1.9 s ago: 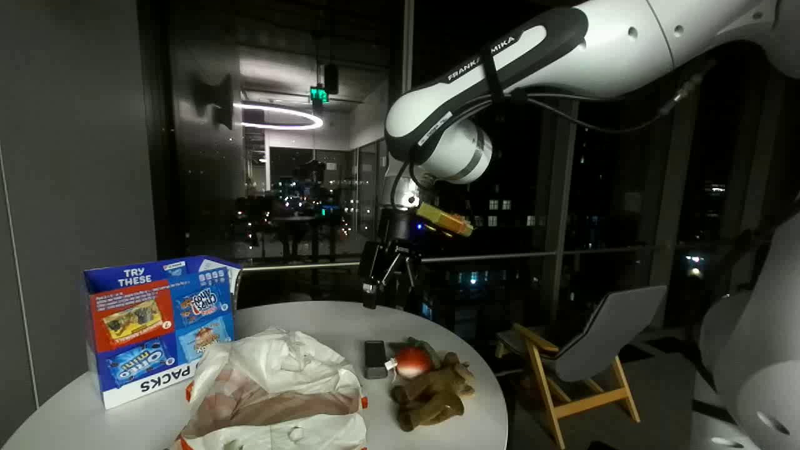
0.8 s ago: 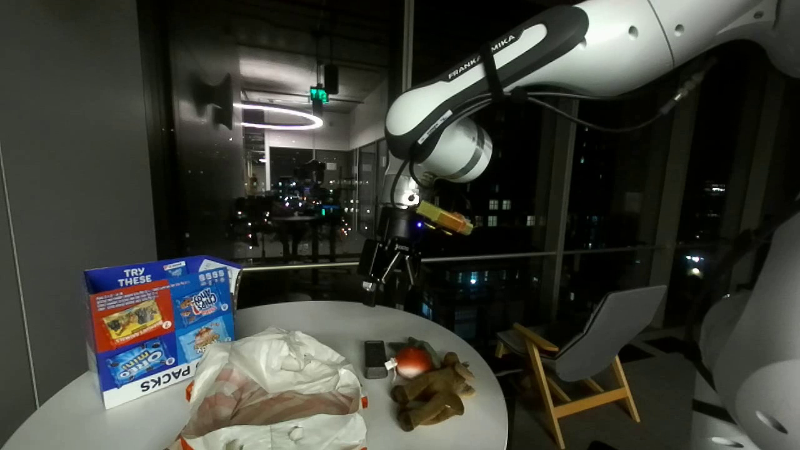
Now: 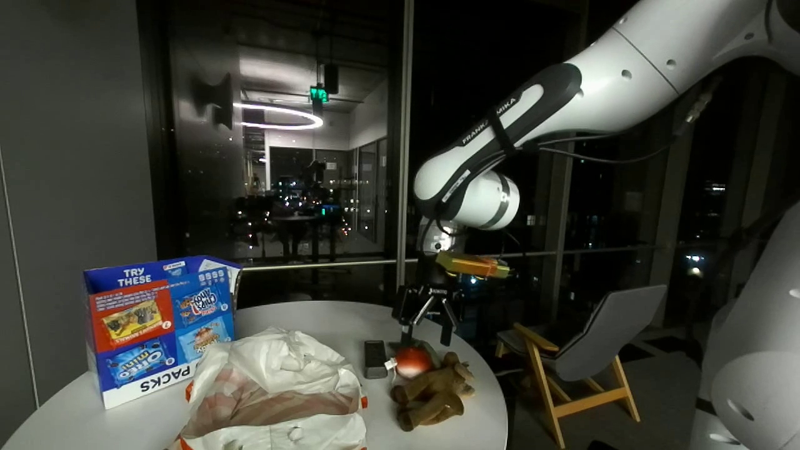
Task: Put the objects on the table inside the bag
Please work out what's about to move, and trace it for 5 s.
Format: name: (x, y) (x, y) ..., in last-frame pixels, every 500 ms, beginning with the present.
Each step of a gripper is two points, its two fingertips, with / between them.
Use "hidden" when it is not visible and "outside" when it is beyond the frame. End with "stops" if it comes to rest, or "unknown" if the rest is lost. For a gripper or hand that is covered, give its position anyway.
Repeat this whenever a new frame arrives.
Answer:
brown plush animal: (432, 391) (432, 392) (433, 393) (426, 385) (401, 360) (370, 346) (312, 379) (284, 360) (299, 388) (310, 408) (309, 408)
gripper: (445, 345)/(409, 347) (459, 377)/(424, 387) (458, 394)/(433, 403) (448, 388)/(441, 390) (431, 351)/(427, 353) (381, 335)/(377, 337) (320, 371)/(316, 376) (290, 356)/(288, 362) (308, 412)/(306, 417) (316, 406)/(312, 422) (314, 346)/(301, 372)

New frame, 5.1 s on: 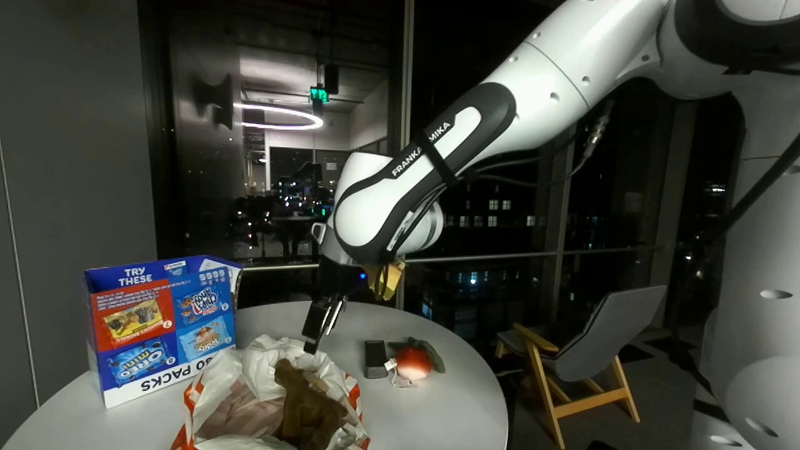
red plush radish with green leaves: (414, 361) (414, 361) (412, 364) (409, 366) (405, 369) (399, 362) (370, 347) (316, 370) (284, 402) (273, 412) (265, 414)
gripper: (328, 327)/(311, 351) (394, 312)/(372, 328) (436, 330)/(409, 343) (426, 362)/(394, 374) (421, 371)/(401, 380) (413, 368)/(408, 371) (389, 343)/(386, 346) (340, 371)/(336, 375) (300, 422)/(298, 428) (303, 413)/(302, 419) (292, 405)/(288, 427)

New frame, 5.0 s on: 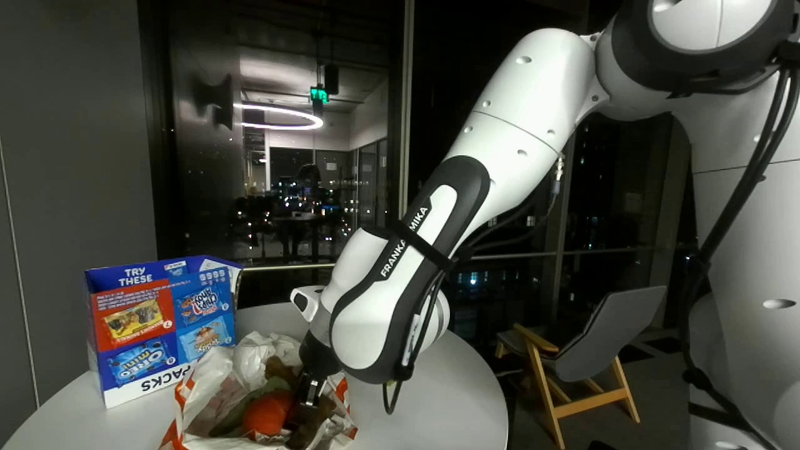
brown plush animal: (302, 405) (295, 385) stops
red plush radish with green leaves: (265, 414) (283, 389) stops
dark gray rectangular block: hidden (362, 360) (362, 360) (362, 360) (362, 360) (362, 360) (362, 360) (362, 358) (361, 357) (359, 353) (335, 336)
gripper: (292, 405)/(288, 427) (330, 341)/(319, 373) (350, 328)/(330, 357) (378, 337)/(355, 358) (363, 341)/(337, 357) (371, 336)/(342, 349) (378, 345)/(349, 358) (380, 350)/(352, 364) (375, 359)/(358, 367) (370, 352)/(353, 360) (350, 334)/(335, 345)

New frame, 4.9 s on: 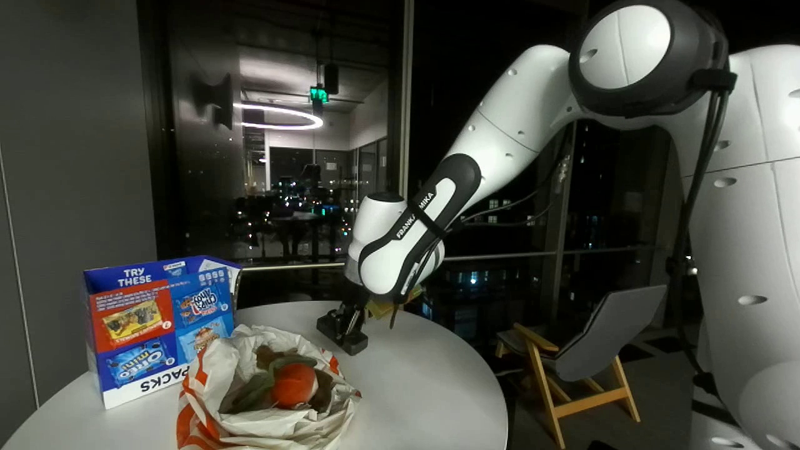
brown plush animal: (294, 381) (288, 387) (286, 390) stops
red plush radish with green leaves: (286, 384) (270, 397) (263, 406) (266, 410) stops
dark gray rectangular block: (341, 333) (297, 357) (284, 364) (292, 374) stops
gripper: (354, 333)/(338, 343) (312, 355)/(298, 371) (295, 359)/(285, 379) (308, 370)/(302, 390) (308, 373)/(304, 394) (308, 369)/(302, 405) (307, 366)/(301, 402) (315, 336)/(302, 368) (367, 340)/(346, 362) (393, 379)/(368, 394) (392, 386)/(367, 401)

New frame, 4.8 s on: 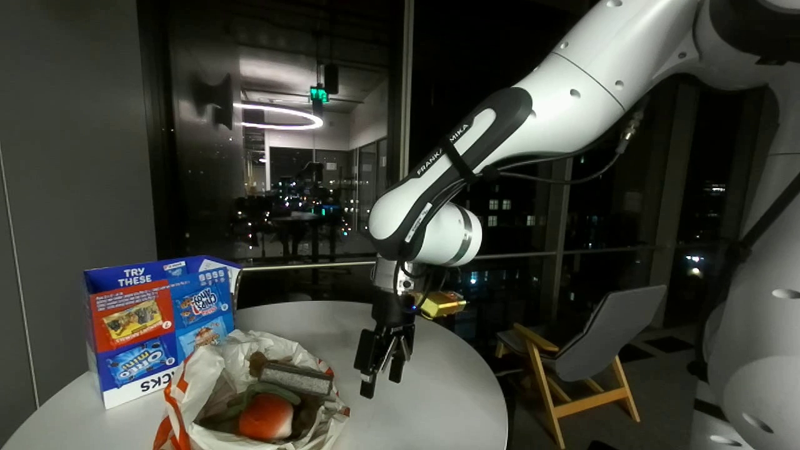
brown plush animal: (282, 395) (282, 395) (282, 395) (282, 395) (283, 395) (284, 395) (286, 395) (286, 394) (287, 393) (293, 389) (303, 392)
red plush radish with green leaves: (262, 415) (262, 415) (262, 415) (262, 415) (265, 414) (269, 413) (275, 412) (275, 410) (278, 406) (293, 395) (310, 402)
dark gray rectangular block: (296, 379) (296, 379) (296, 379) (296, 379) (296, 378) (298, 378) (301, 377) (300, 375) (300, 372) (305, 360) (326, 369)
white and orange plastic bag: (254, 399) (254, 399) (254, 399) (254, 399) (254, 399) (256, 399) (259, 400) (259, 400) (264, 401) (277, 401) (291, 402)
gripper: (394, 381)/(369, 396) (376, 392)/(346, 406) (366, 396)/(333, 409) (362, 420)/(327, 437) (354, 426)/(323, 442) (352, 432)/(340, 441) (352, 426)/(349, 429) (348, 405)/(346, 408) (349, 379)/(346, 381) (355, 352)/(352, 355) (368, 320)/(364, 323)

